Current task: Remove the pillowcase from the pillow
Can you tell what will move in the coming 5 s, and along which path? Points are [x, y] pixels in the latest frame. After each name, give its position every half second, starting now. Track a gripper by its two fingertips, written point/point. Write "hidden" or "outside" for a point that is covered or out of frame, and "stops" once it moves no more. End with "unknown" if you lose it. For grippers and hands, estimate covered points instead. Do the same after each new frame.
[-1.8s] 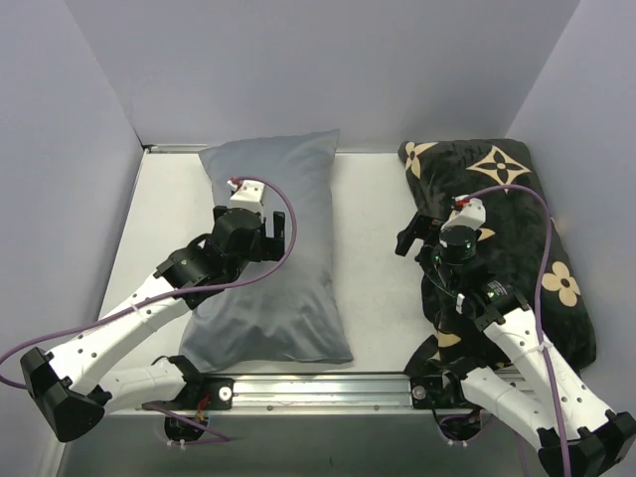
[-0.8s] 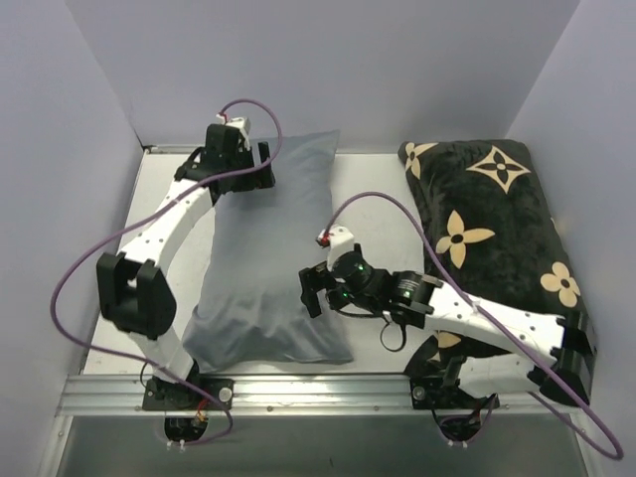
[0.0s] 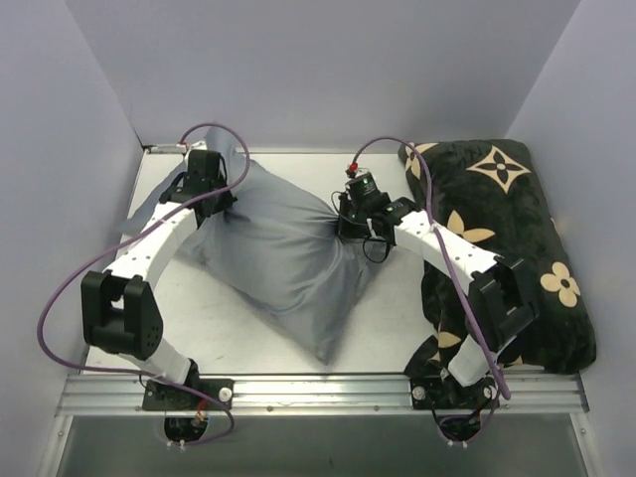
grey pillowcase: [264, 241] [260, 239] [253, 231] [250, 231] stops
robot's left gripper: [228, 202]/[228, 202] [216, 205]/[231, 199] [244, 196]/[277, 195] [294, 222]/[327, 231] [308, 243]/[340, 255] [327, 259]/[359, 275] [321, 256]/[354, 267] [330, 257]/[330, 257] [317, 263]/[317, 263] [309, 267]/[309, 267] [302, 264]/[302, 264]
robot's right gripper: [336, 233]/[340, 233] [324, 200]/[347, 202] [351, 221]/[379, 226] [346, 254]/[360, 264] [356, 245]/[362, 249] [345, 243]/[346, 244] [336, 244]/[337, 245] [334, 246]/[339, 249] [353, 270]/[365, 274] [337, 260]/[355, 264] [346, 269]/[348, 270]

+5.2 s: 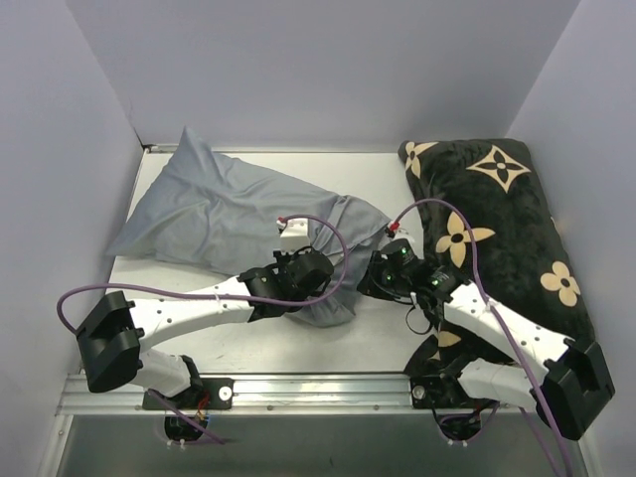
grey pillowcase: [248, 229] [248, 229] [248, 228] [249, 227] [251, 225] [253, 225] [253, 225] [253, 225] [253, 222] [263, 219] [260, 213]
white pillow: hidden hidden hidden hidden [254, 227] [255, 227] [255, 227] [255, 227] [255, 224] [263, 220] [261, 214]
robot's left gripper: [303, 263]/[303, 263] [305, 262]/[305, 262] [305, 262]/[305, 262] [308, 262]/[308, 262] [313, 262]/[313, 262] [316, 264]/[316, 264] [318, 265]/[318, 265] [318, 265]/[318, 265] [321, 269]/[321, 269] [326, 241]/[349, 248] [324, 248]/[356, 265]
robot's right gripper: [358, 287]/[365, 289] [340, 256]/[351, 258] [337, 258]/[348, 260] [360, 285]/[363, 286] [373, 317]/[375, 318] [364, 313]/[373, 315] [355, 282]/[377, 285] [338, 269]/[363, 276] [336, 263]/[340, 265] [344, 238]/[348, 238] [340, 226]/[344, 226]

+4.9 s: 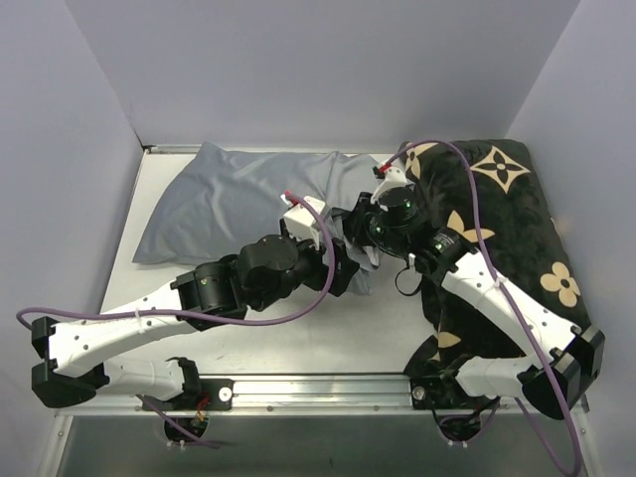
robot's left gripper: [326, 247]/[357, 262] [323, 258]/[352, 269] [326, 296]/[326, 296] [326, 307]/[326, 307] [336, 320]/[336, 320] [334, 328]/[344, 332] [318, 301]/[343, 313] [295, 259]/[322, 262] [266, 239]/[266, 239] [261, 252]/[262, 251] [236, 247]/[264, 238]
robot's right gripper: [340, 225]/[345, 225] [338, 226]/[342, 226] [338, 220]/[343, 220] [353, 213]/[357, 213] [351, 217]/[356, 218] [350, 216]/[354, 216] [337, 207]/[341, 208] [340, 218]/[345, 218] [351, 239]/[356, 239] [354, 250]/[358, 250] [333, 264]/[337, 264]

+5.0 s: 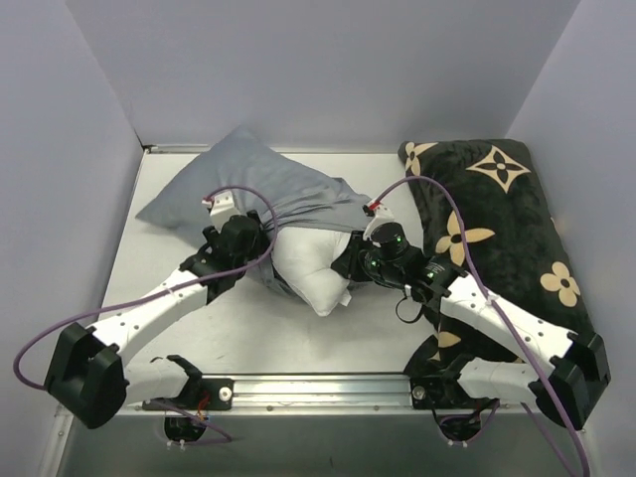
grey pillowcase: [255, 208] [263, 201] [266, 198] stops
white pillow: [265, 219] [267, 209] [267, 204] stops
robot's left gripper: [237, 245]/[264, 235] [242, 232]/[277, 227] [270, 250]/[305, 265] [280, 249]/[313, 272] [281, 238]/[313, 260] [296, 247]/[296, 247] [291, 245]/[292, 245] [294, 242]/[294, 242] [294, 242]/[295, 242] [291, 241]/[292, 241] [288, 241]/[289, 241]
robot's right gripper: [332, 266]/[336, 266] [310, 265]/[314, 265] [294, 249]/[298, 249] [295, 248]/[299, 248] [297, 248]/[301, 248] [296, 243]/[300, 244] [314, 226]/[336, 228] [335, 250]/[360, 252] [360, 236]/[373, 238] [386, 226]/[403, 232] [388, 238]/[391, 239]

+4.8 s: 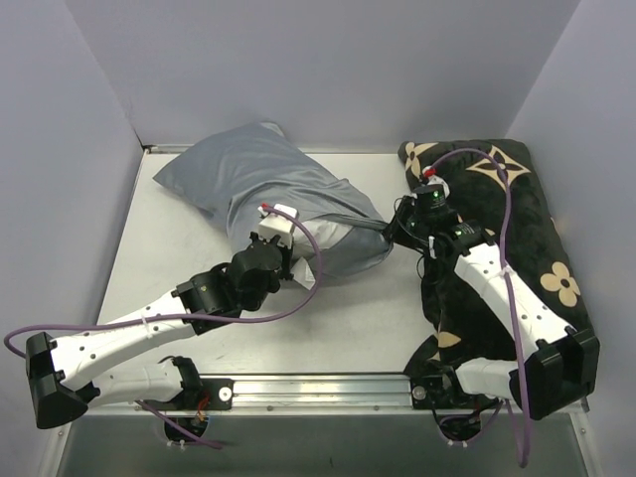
grey pillowcase: [269, 199] [267, 201] [270, 200] [273, 198] [270, 198] [269, 198] [267, 201] [259, 210] [256, 226] [259, 236] [259, 236]
white pillow: [268, 202] [267, 203] [269, 202] [271, 201] [271, 201] [272, 202] [276, 208] [272, 221] [266, 237] [265, 244] [265, 244]
robot's left gripper: [289, 241]/[290, 242] [276, 233]/[277, 233] [274, 225]/[275, 225] [281, 226]/[282, 226] [283, 227]/[284, 227] [283, 226]/[284, 226] [288, 233]/[288, 233] [286, 278]/[287, 278] [295, 305]/[296, 305] stops
robot's right gripper: [385, 232]/[393, 235] [386, 256]/[390, 258] [380, 242]/[397, 250] [369, 220]/[389, 227] [358, 221]/[370, 223] [386, 257]/[388, 258] [370, 243]/[372, 244] [345, 196]/[346, 197] [337, 173]/[346, 175] [355, 220]/[375, 220] [325, 277]/[344, 256]

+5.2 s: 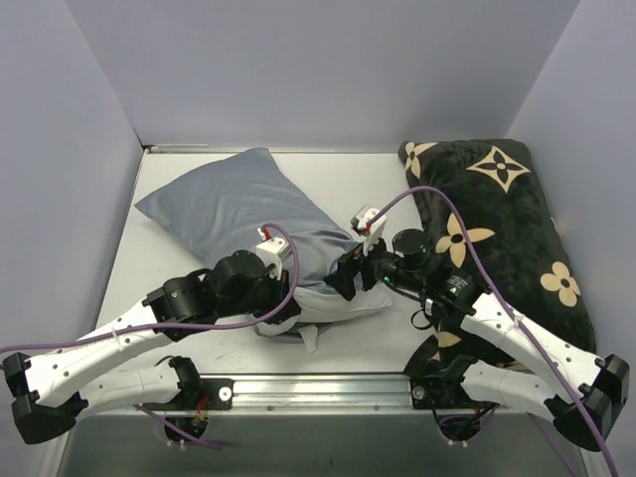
grey pillowcase: [258, 236] [258, 236] [255, 230] [252, 234] [247, 225] [254, 214] [255, 206] [253, 201] [253, 203] [259, 213] [260, 214]
white pillow: [265, 244] [265, 244] [263, 240] [269, 249] [270, 247] [272, 227] [272, 216] [274, 211] [274, 215] [273, 225] [272, 225]
robot's left gripper: [298, 308]/[299, 308] [300, 307]/[300, 307] [302, 303]/[302, 303] [308, 319]/[308, 319] [310, 316]/[311, 316] [303, 266]/[304, 266] [326, 253]/[327, 253] [318, 242]/[319, 242] [328, 251]/[329, 251] [343, 283]/[344, 283] [351, 293]/[352, 293]
robot's right gripper: [325, 278]/[346, 255] [329, 300]/[347, 274] [335, 265]/[342, 258] [329, 224]/[333, 222] [313, 203]/[316, 202] [341, 184]/[362, 191] [369, 210]/[398, 205] [348, 246]/[379, 221] [360, 255]/[392, 264] [365, 264]/[385, 287] [358, 257]/[373, 279]

